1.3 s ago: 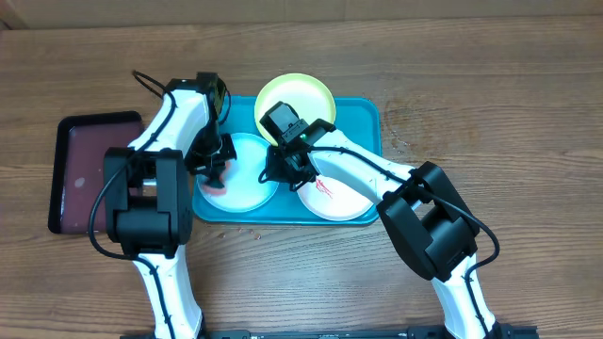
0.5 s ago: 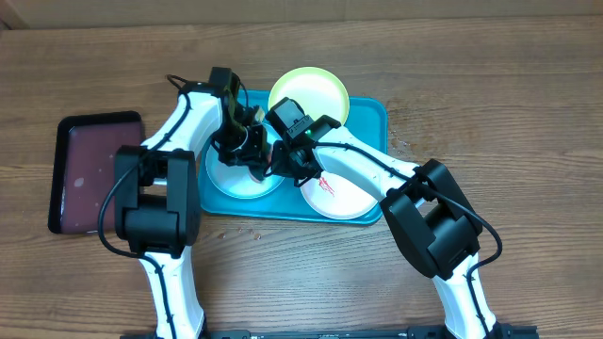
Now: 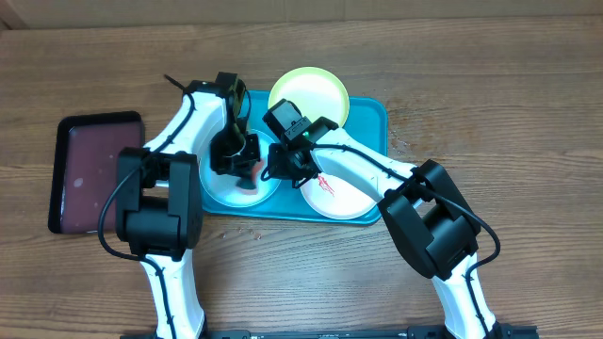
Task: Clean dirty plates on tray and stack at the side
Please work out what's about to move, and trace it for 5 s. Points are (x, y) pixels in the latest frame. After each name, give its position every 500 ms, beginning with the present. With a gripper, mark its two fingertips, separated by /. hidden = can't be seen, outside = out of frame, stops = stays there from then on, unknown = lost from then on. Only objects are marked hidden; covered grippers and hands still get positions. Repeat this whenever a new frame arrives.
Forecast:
light blue plate: (240, 168) (240, 169) (240, 171) (240, 172) (238, 172) (239, 172) (239, 172) (246, 161) (246, 132) (246, 104) (260, 99)
pink and green sponge: (249, 176) (251, 179) (253, 182) (255, 185) (209, 178) (204, 180) (199, 181) (160, 155) (114, 146) (101, 150) (103, 150)
robot's left gripper: (246, 176)/(246, 176) (227, 150)/(228, 150) (252, 158)/(252, 157) (256, 181)/(256, 181) (207, 170)/(207, 170) (247, 164)/(247, 164) (223, 186)/(223, 186) (174, 134)/(174, 134) (93, 143)/(93, 143) stops
robot's right gripper: (283, 173)/(283, 173) (282, 172)/(282, 172) (283, 172)/(283, 172) (283, 172)/(283, 172) (281, 172)/(281, 172) (281, 172)/(282, 172) (281, 172)/(281, 172) (283, 165)/(283, 165) (292, 110)/(292, 110) (265, 86)/(265, 86) (281, 98)/(281, 97)

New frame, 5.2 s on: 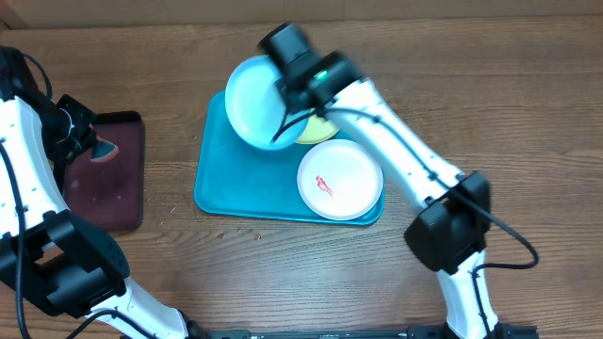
light blue plate: (268, 103) (351, 105) (435, 108) (431, 114) stops
yellow plate: (307, 105) (307, 105) (307, 105) (307, 105) (307, 105) (307, 105) (301, 108) (284, 121) (252, 144) (249, 143) (247, 141)
pink and green sponge: (104, 150) (110, 146) (117, 143) (127, 137) (146, 130) (158, 127) (166, 126) (168, 126) (165, 128) (152, 139) (139, 150)
robot's left gripper: (95, 142)/(95, 142) (95, 141)/(95, 140) (108, 135)/(109, 135) (118, 128)/(118, 128) (140, 119)/(140, 119) (156, 117)/(156, 117) (164, 117)/(165, 117) (164, 117)/(165, 117) (162, 118)/(163, 118) (138, 139)/(138, 138) (132, 142)/(132, 142)
robot's right gripper: (308, 85)/(308, 85) (433, 87)/(433, 87) (472, 124)/(473, 125) (441, 115)/(457, 123) (364, 85)/(388, 86) (339, 94)/(361, 91) (335, 99)/(341, 98) (319, 116)/(319, 116) (296, 134)/(296, 134) (285, 139)/(295, 139) (289, 137)/(290, 137)

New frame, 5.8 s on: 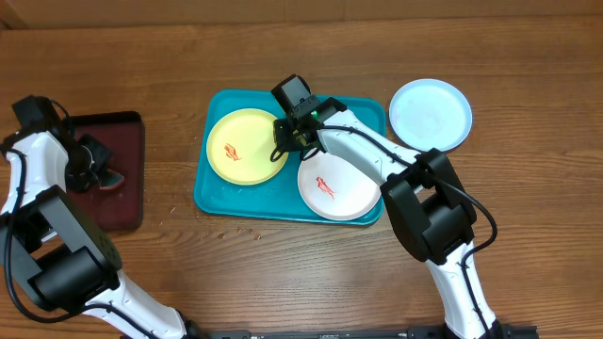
pink and green sponge: (110, 180) (111, 189) (112, 192) (109, 186) (104, 173) (118, 182) (118, 181) (118, 181) (116, 181) (110, 182) (111, 185)
robot's left gripper: (103, 173)/(103, 172) (96, 188)/(107, 175) (99, 188)/(105, 181) (106, 193)/(107, 193) (98, 168)/(98, 168) (107, 184)/(118, 169) (100, 175)/(107, 167) (103, 179)/(108, 172) (107, 181)/(107, 181) (106, 180)/(106, 180) (92, 169)/(92, 169)

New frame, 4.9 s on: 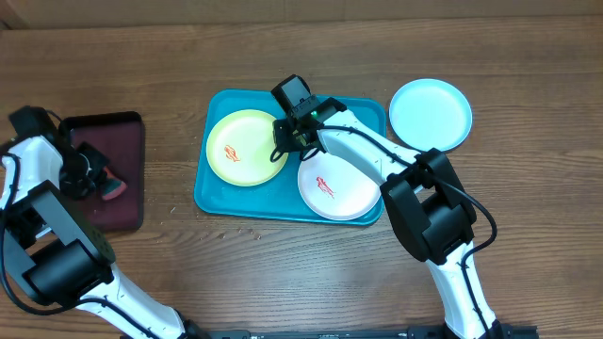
pink and green sponge: (112, 186) (110, 180) (113, 167) (147, 130) (228, 130) (245, 136) (246, 142) (247, 148) (252, 150) (255, 154) (243, 159)
robot's left gripper: (102, 180)/(102, 180) (73, 145)/(73, 144) (95, 153)/(96, 153) (144, 120)/(145, 120) (228, 122)/(228, 122) (242, 122)/(243, 122) (243, 128)/(243, 128) (244, 137)/(244, 137) (247, 137)/(247, 137) (250, 143)/(251, 143) (229, 152)/(230, 152)
robot's right gripper: (288, 140)/(289, 140) (288, 139)/(288, 139) (289, 140)/(289, 140) (287, 139)/(288, 139) (288, 141)/(288, 141) (278, 141)/(299, 144) (290, 125)/(302, 123) (290, 130)/(291, 129) (288, 133)/(288, 133) (284, 137)/(284, 137) (283, 139)/(283, 139)

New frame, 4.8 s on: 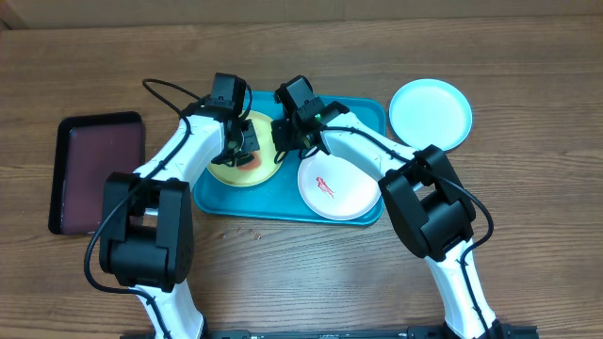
pink and green sponge: (248, 160) (232, 157) (243, 155) (237, 153) (228, 148) (241, 149) (248, 159) (236, 168) (220, 151) (210, 155) (200, 158)
robot's left gripper: (238, 149)/(238, 149) (215, 150)/(215, 150) (250, 141)/(251, 141) (242, 145)/(242, 145) (223, 135)/(223, 135) (246, 136)/(246, 136) (260, 153)/(260, 153) (222, 164)/(222, 164) (237, 135)/(237, 135) (246, 157)/(246, 157) (199, 156)/(200, 156)

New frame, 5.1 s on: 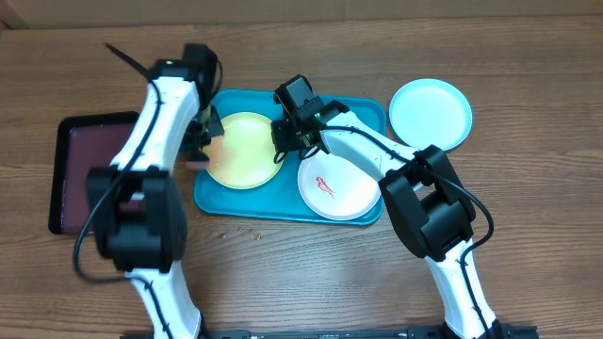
yellow plate: (244, 151) (256, 131) (264, 101) (279, 106) (325, 114) (385, 116) (432, 116) stops
pink and green sponge: (198, 159) (144, 147) (129, 154) (131, 153) (131, 153) (131, 152) (129, 154) (117, 165) (110, 176) (119, 185) (120, 185)
robot's left gripper: (193, 146)/(193, 146) (119, 140)/(119, 140) (120, 143)/(120, 143) (120, 143)/(121, 143) (120, 143)/(121, 143) (120, 142)/(120, 142) (120, 139)/(120, 139) (119, 149)/(119, 149) (101, 170)/(101, 169) (99, 181)/(112, 166) (92, 186)/(116, 158)
robot's right gripper: (283, 140)/(283, 140) (300, 121)/(300, 121) (280, 89)/(281, 89) (303, 93)/(303, 93) (397, 96)/(397, 96) (471, 120)/(471, 120) (457, 112)/(478, 123) (388, 116)/(411, 120) (321, 124)/(355, 121) (307, 127)/(345, 124) (306, 126)/(345, 124)

